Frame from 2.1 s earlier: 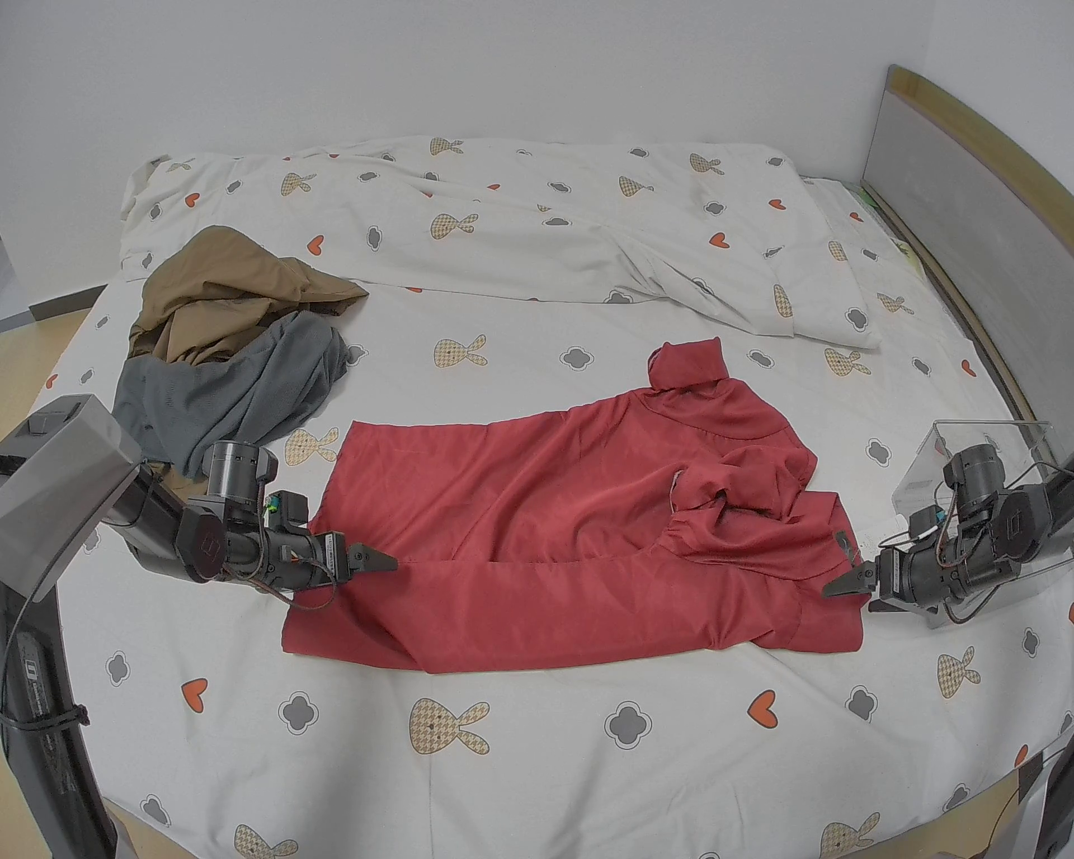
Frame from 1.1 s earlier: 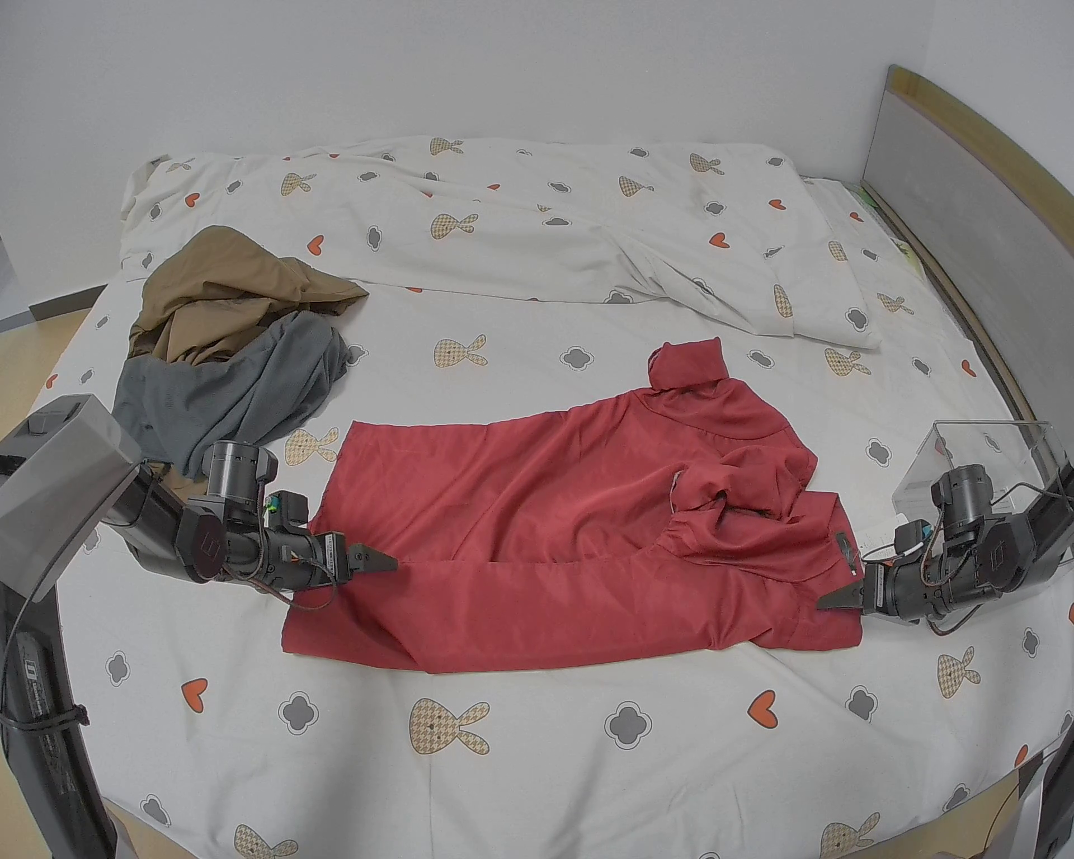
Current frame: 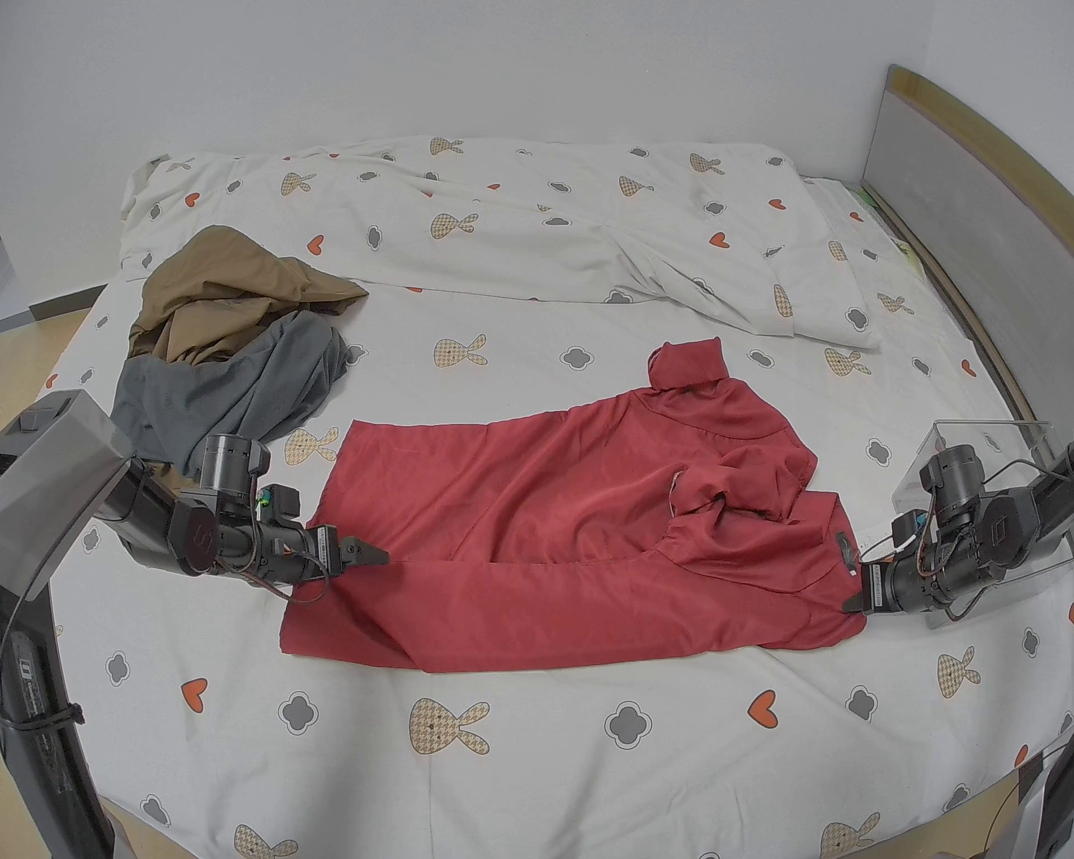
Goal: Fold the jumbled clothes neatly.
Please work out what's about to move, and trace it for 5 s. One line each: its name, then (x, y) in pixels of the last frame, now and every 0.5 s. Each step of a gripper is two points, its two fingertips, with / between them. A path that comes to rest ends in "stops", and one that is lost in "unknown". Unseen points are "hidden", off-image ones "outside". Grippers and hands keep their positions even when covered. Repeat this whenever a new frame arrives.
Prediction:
robot's left gripper: (328, 565)/(384, 553) (326, 557)/(382, 546) (327, 530)/(387, 519) (321, 489)/(387, 471) (324, 488)/(392, 474) (328, 495)/(396, 483) (332, 501)/(401, 492) (335, 505)/(404, 496) stops
robot's right gripper: (848, 600)/(851, 601) (826, 580)/(884, 580) (822, 499)/(883, 512) (730, 435)/(797, 469) (698, 421)/(760, 459) (691, 397)/(752, 435) (674, 443)/(737, 477) (698, 496)/(768, 525) (695, 542)/(769, 566) (691, 566)/(765, 588) (688, 585)/(762, 609)

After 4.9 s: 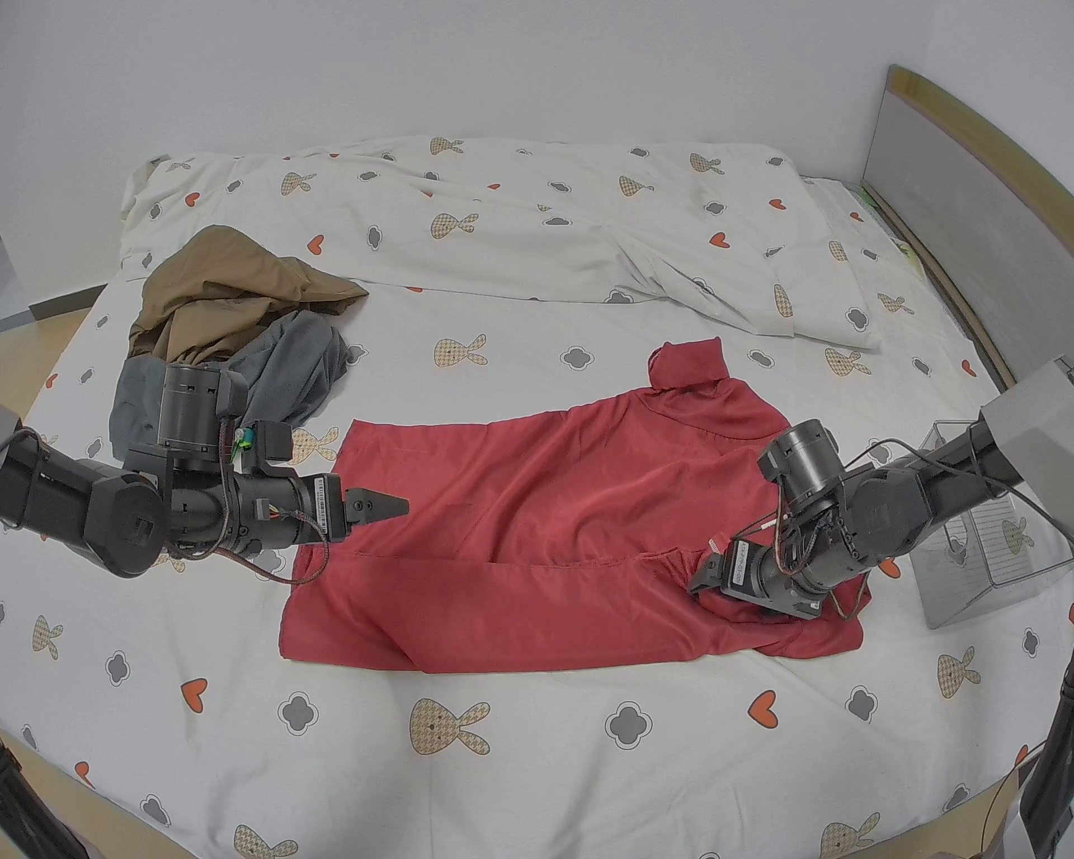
robot's right gripper: (692, 579)/(766, 604) (675, 569)/(745, 595) (691, 528)/(768, 558) (722, 433)/(790, 473) (706, 432)/(768, 468) (689, 467)/(753, 500) (666, 545)/(740, 571) (671, 573)/(742, 597) (674, 536)/(746, 563) (663, 503)/(737, 533) (623, 552)/(699, 574)

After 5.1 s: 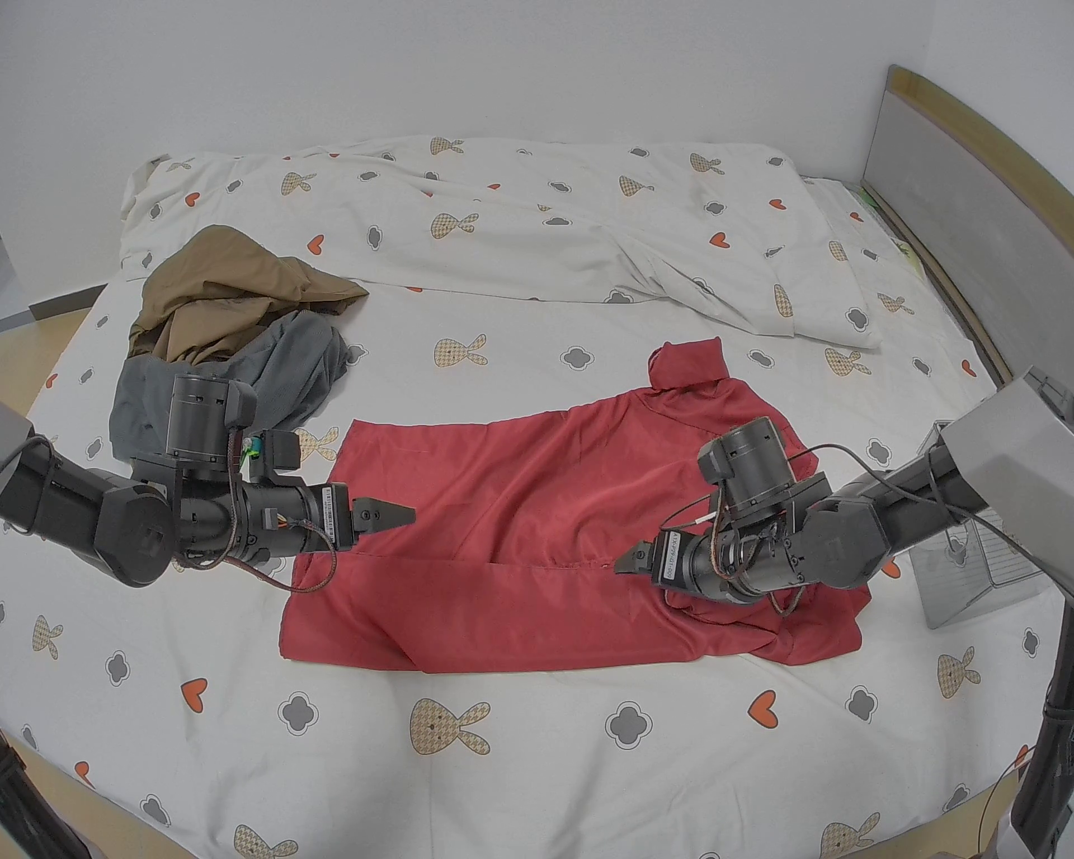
robot's left gripper: (346, 517)/(415, 510) (346, 519)/(415, 512) (347, 521)/(416, 514) (341, 524)/(410, 514) (288, 614)/(354, 636) (264, 629)/(336, 675) (281, 647)/(341, 681) (271, 635)/(321, 657) (273, 635)/(323, 657) (275, 633)/(325, 655) (285, 619)/(335, 637)
robot's right gripper: (620, 557)/(697, 579) (608, 574)/(684, 593) (656, 519)/(738, 548) (774, 516)/(825, 563) (822, 628)/(874, 630) (836, 632)/(913, 606) (814, 640)/(874, 630) (816, 632)/(866, 634) (802, 603)/(843, 615) (822, 618)/(825, 619) (822, 619)/(825, 620)

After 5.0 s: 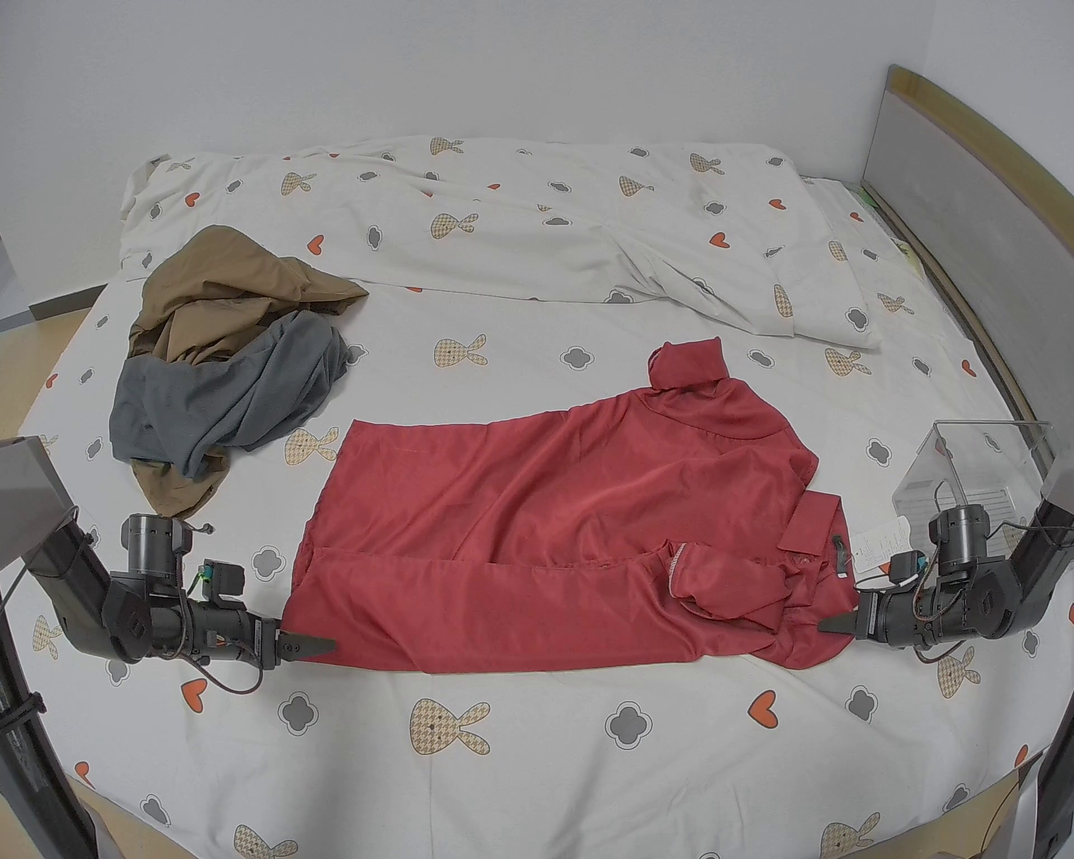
red shirt: (586, 537) (586, 537) (583, 546) (580, 558) (577, 570) (577, 592) (576, 614) (576, 631) stops
robot's left gripper: (285, 619)/(335, 637) (315, 616)/(365, 632) (337, 622)/(339, 623) (315, 640)/(317, 641) (292, 668)/(294, 668) (286, 703)/(288, 704) (272, 730)/(275, 731) (251, 722)/(296, 741) (230, 682)/(285, 700) (224, 578)/(280, 558) (240, 454)/(298, 422)
robot's right gripper: (822, 619)/(825, 620) (821, 620)/(824, 621) (821, 620)/(824, 621) (830, 631)/(833, 632) (843, 656)/(846, 657) (853, 689)/(856, 690) (856, 714)/(858, 714) (842, 715)/(871, 716) (882, 656)/(922, 662) (867, 526)/(909, 544) (800, 414)/(862, 439)

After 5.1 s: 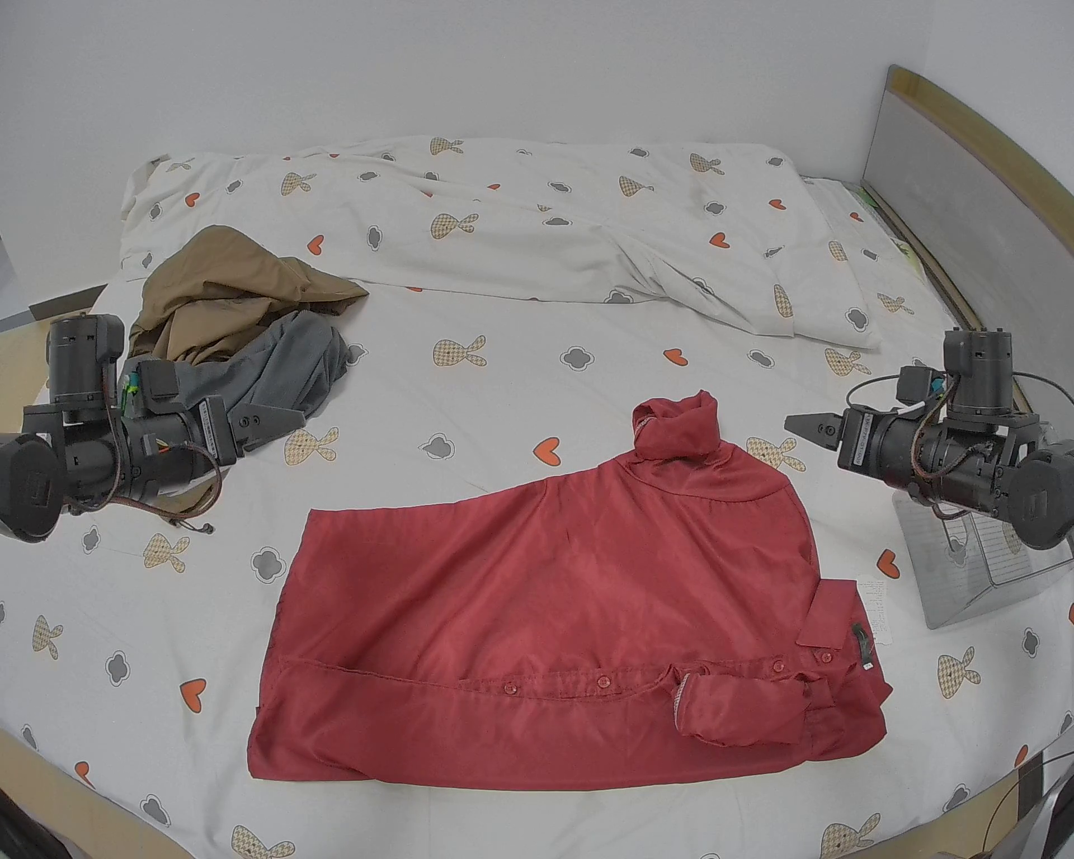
robot's left gripper: (247, 448)/(304, 418) (275, 478)/(331, 450) (285, 507)/(342, 492) (293, 512)/(350, 500) (295, 527)/(350, 514) (300, 531)/(354, 518) (300, 532)/(354, 520) (301, 536)/(355, 525) (301, 521)/(349, 508) (305, 504)/(344, 489) (321, 515)/(361, 502)
robot's right gripper: (791, 415)/(854, 438) (744, 402)/(804, 431) (723, 432)/(782, 461) (731, 423)/(789, 453) (741, 422)/(791, 447) (745, 455)/(790, 463) (752, 465)/(797, 470) (749, 479)/(783, 482) (770, 484)/(773, 484) (778, 477)/(781, 477) (778, 474)/(781, 475)

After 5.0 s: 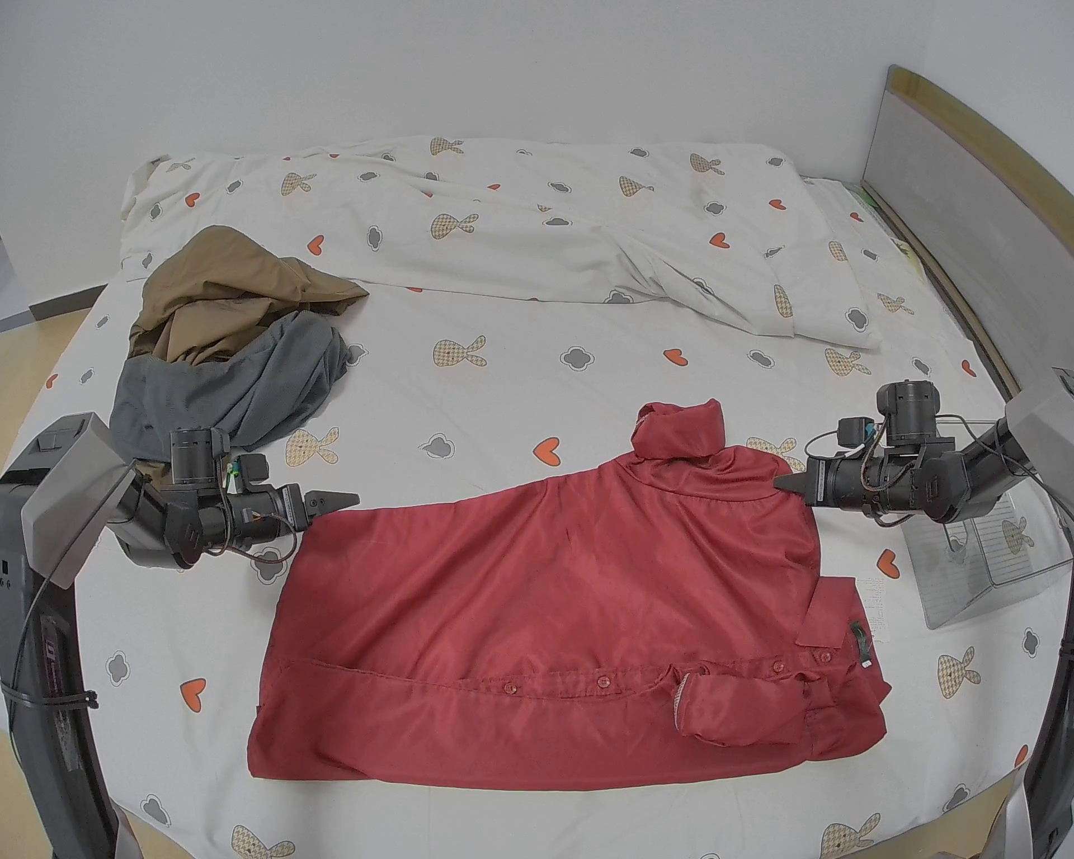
red shirt: (576, 631) (576, 631) (576, 631) (572, 626) (569, 629) (566, 638) (568, 648) (571, 661) (572, 670) (572, 678) (572, 683)
robot's left gripper: (321, 515)/(361, 502) (326, 538)/(364, 525) (347, 525)/(349, 524) (329, 503)/(330, 503) (316, 507)/(318, 507) (304, 526)/(305, 525) (302, 547)/(303, 547) (288, 558)/(290, 557) (287, 577)/(289, 576) (284, 587)/(286, 586) (271, 611)/(303, 594)
robot's right gripper: (778, 474)/(781, 475) (773, 475)/(776, 475) (776, 473)/(779, 474) (778, 456)/(781, 456) (786, 464)/(788, 465) (815, 483)/(818, 485) (824, 504)/(826, 504) (837, 535)/(840, 536) (847, 584)/(850, 585) (848, 612)/(851, 612) (836, 639)/(854, 640)

